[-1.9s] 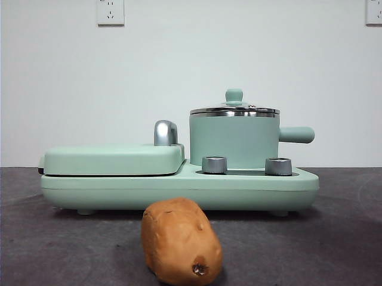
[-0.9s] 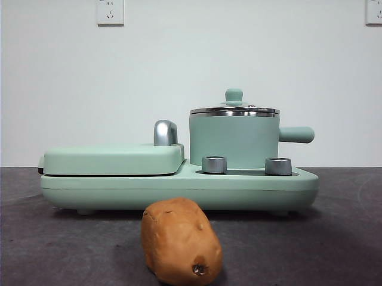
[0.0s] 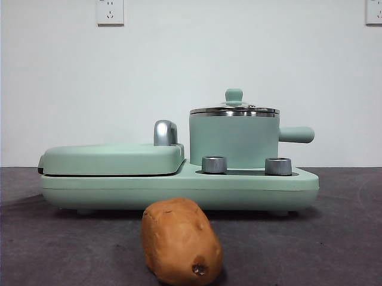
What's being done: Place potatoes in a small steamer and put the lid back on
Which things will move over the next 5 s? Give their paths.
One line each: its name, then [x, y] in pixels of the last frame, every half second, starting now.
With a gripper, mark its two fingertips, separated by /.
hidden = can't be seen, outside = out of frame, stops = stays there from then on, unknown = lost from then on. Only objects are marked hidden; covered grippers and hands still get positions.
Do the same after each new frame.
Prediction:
glass lid with green knob: [235, 106] [235, 106] [235, 106] [235, 106] [235, 106] [235, 106] [235, 106] [235, 106] [234, 103] [222, 63] [174, 21]
left gripper: outside outside outside [179, 46]/[218, 13] [202, 78]/[242, 58] [219, 99]/[258, 90] [223, 99]/[253, 92] [226, 101]/[246, 97] [225, 98]/[243, 95] [213, 54]/[231, 51] outside

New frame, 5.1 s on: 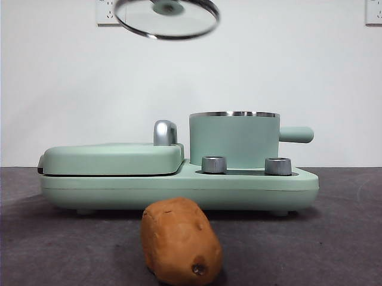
glass lid with green knob: [167, 16] [87, 1] [21, 16] [6, 95] [3, 118] [3, 88] [3, 73] [3, 73] [3, 73] [5, 73] [95, 61]
orange-brown potato: [181, 242] [181, 242] [181, 242] [181, 242] [181, 242] [181, 242] [182, 236] [200, 95] [223, 85] hidden hidden
right gripper: outside outside outside [329, 0]/[378, 51] [236, 57]/[298, 99] [148, 140]/[234, 165] [131, 242]/[221, 230] [176, 101]/[223, 93] [210, 90]/[236, 87] [220, 114]/[257, 116] [309, 28]/[359, 33]

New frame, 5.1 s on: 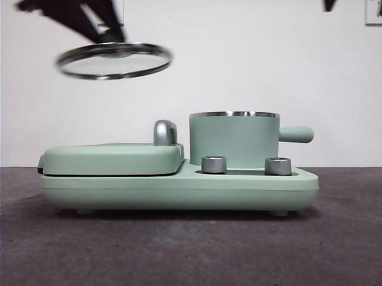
glass lid with green knob: [114, 58] [217, 81] [229, 95] [233, 99] [231, 104] [236, 105] stops
left gripper: [101, 44]/[124, 41] [207, 72]/[224, 68] [220, 88]/[237, 84] [224, 91]/[241, 89] [223, 98]/[240, 96] [227, 99]/[245, 98] [224, 96]/[248, 95] [214, 80]/[254, 73] outside outside outside

